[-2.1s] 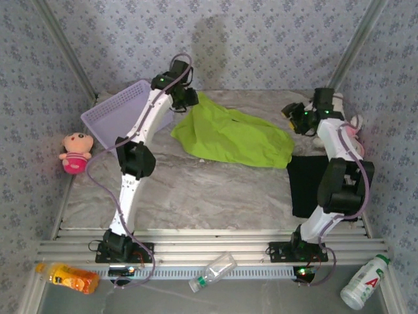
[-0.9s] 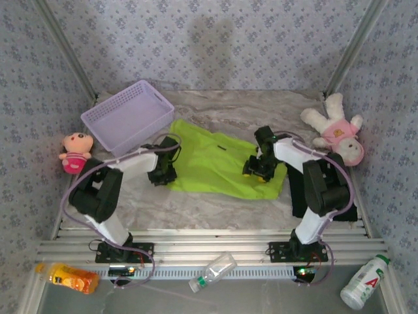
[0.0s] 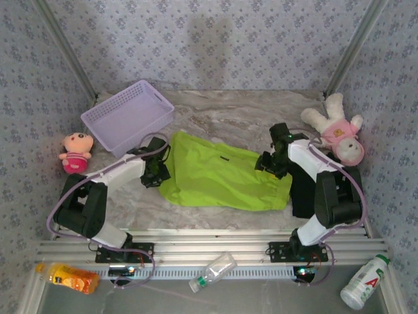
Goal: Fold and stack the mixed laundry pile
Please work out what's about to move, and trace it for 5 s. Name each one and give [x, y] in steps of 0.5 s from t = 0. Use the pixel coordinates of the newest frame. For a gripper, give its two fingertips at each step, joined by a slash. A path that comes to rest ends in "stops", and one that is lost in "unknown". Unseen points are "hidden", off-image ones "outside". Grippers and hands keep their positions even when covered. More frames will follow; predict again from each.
lime green shorts: [222, 176] [226, 179] [225, 179] [223, 179] [222, 179] [223, 177] [224, 171] [223, 160] [224, 161] [217, 163] [212, 169]
robot's left gripper: [153, 182]/[164, 177] [160, 190]/[160, 190] [139, 200]/[149, 194] [156, 157]/[170, 150] [169, 152]/[179, 148] [179, 148]/[180, 148] [176, 124]/[177, 124] [173, 120]/[190, 115] [175, 158]/[190, 154] [160, 174]/[175, 171] [150, 178]/[164, 174]
robot's right gripper: [259, 170]/[270, 175] [264, 177]/[274, 182] [264, 176]/[274, 181] [271, 162]/[282, 168] [279, 173]/[293, 181] [284, 174]/[285, 174] [287, 156]/[288, 157] [281, 138]/[292, 147] [265, 158]/[273, 164] [263, 160]/[273, 167] [251, 157]/[270, 166]

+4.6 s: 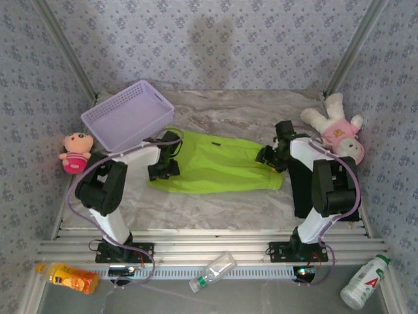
lime green shorts: [216, 164] [212, 171] [208, 172] [204, 172] [204, 172] [225, 167] [227, 168] [225, 170] [223, 172] [217, 176] [217, 179]
robot's left gripper: [157, 178]/[172, 174] [159, 168]/[167, 166] [201, 171]/[202, 171] [200, 176]/[201, 176] [199, 177]/[200, 177] [220, 170]/[221, 170] [240, 169]/[240, 169] [191, 170]/[192, 170] [182, 190]/[183, 189] [184, 189]/[184, 188] [178, 186]/[180, 186]
robot's right gripper: [259, 162]/[270, 168] [255, 152]/[274, 162] [263, 172]/[281, 186] [262, 170]/[272, 191] [263, 170]/[266, 175] [283, 158]/[284, 160] [276, 141]/[278, 142] [276, 143]/[279, 143] [263, 143]/[265, 143] [225, 162]/[228, 161] [198, 182]/[212, 170]

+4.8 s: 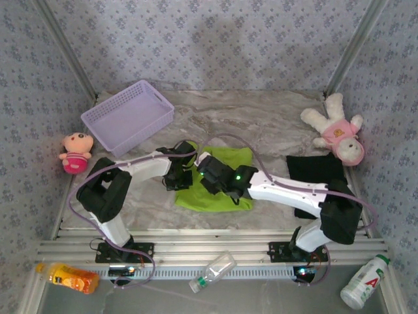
lime green shorts: [216, 179] [219, 180] [223, 180] [226, 180] [225, 174] [222, 167] [224, 165] [230, 163] [235, 159] [238, 157] [238, 156]
robot's left gripper: [184, 188]/[184, 188] [164, 180]/[168, 179] [188, 180]/[202, 178] [203, 177]/[210, 176] [214, 162]/[214, 162] [201, 142]/[211, 141] [207, 143]/[219, 143] [210, 184]/[218, 186] [205, 152]/[220, 156] [191, 178]/[206, 179] [207, 179]/[207, 179]
robot's right gripper: [207, 180]/[216, 172] [214, 162]/[228, 156] [246, 167]/[260, 169] [245, 173]/[255, 176] [249, 175]/[259, 178] [246, 174]/[259, 177] [250, 154]/[262, 157] [249, 158]/[257, 160] [254, 163]/[266, 168] [255, 180]/[268, 186] [261, 180]/[262, 180]

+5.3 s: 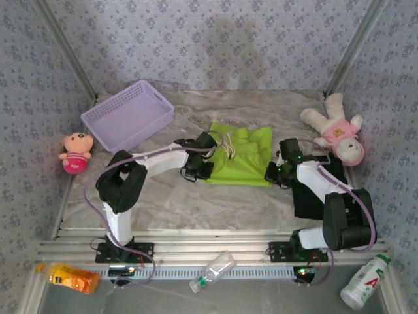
robot's left gripper: [204, 176]/[204, 177] [200, 163]/[210, 165] [211, 172]/[214, 173] [212, 176]/[215, 176] [212, 176]/[215, 176] [213, 176]/[216, 177] [211, 163]/[223, 165] [204, 145]/[215, 147] [201, 148]/[213, 149] [204, 155]/[219, 153] [210, 164]/[216, 162]
robot's right gripper: [269, 179]/[269, 179] [265, 168]/[273, 171] [255, 151]/[263, 154] [261, 138]/[264, 139] [253, 151]/[253, 151] [259, 139]/[259, 140] [261, 133]/[271, 137] [256, 164]/[260, 166] [255, 161]/[268, 168] [264, 155]/[281, 162] [256, 162]/[263, 164]

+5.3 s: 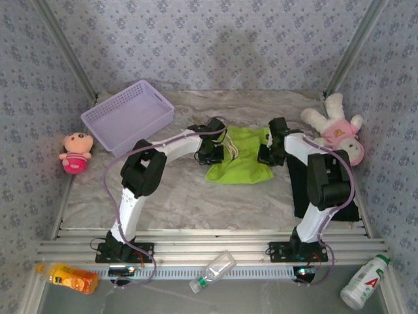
lime green shorts: [240, 156] [266, 154] [301, 173] [310, 180] [310, 183] [310, 186] [312, 186] [316, 186] [324, 184] [317, 187] [313, 187]
robot's left gripper: [217, 163]/[218, 163] [241, 161]/[242, 161] [283, 180]/[284, 180] [261, 182]/[274, 184] [208, 170]/[221, 169] [238, 168]/[254, 167] [269, 182]/[285, 183] [285, 183]/[285, 183] [303, 175]/[304, 175] [275, 182]/[291, 183] [230, 140]/[252, 143]
robot's right gripper: [261, 163]/[262, 163] [286, 147]/[287, 147] [321, 169]/[321, 169] [337, 180]/[337, 181] [332, 186]/[346, 188] [321, 168]/[345, 176] [319, 169]/[328, 173] [324, 172]/[324, 172] [345, 165]/[345, 166] [335, 163]/[356, 174] [299, 150]/[323, 158]

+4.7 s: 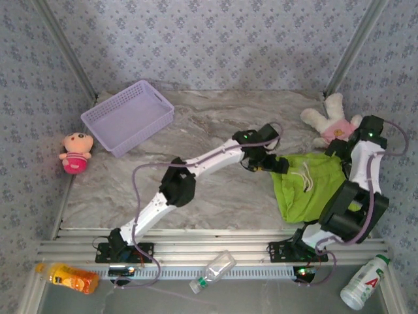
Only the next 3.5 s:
robot's left gripper: [262, 169]/[283, 171] [194, 141]/[216, 143] [123, 162]/[146, 160] [113, 158]/[136, 156] [118, 150]/[140, 148] stops
robot's right gripper: [332, 154]/[356, 166] [281, 152]/[304, 156] [270, 156]/[292, 156] [277, 147]/[299, 148] [282, 148]/[305, 150] stops

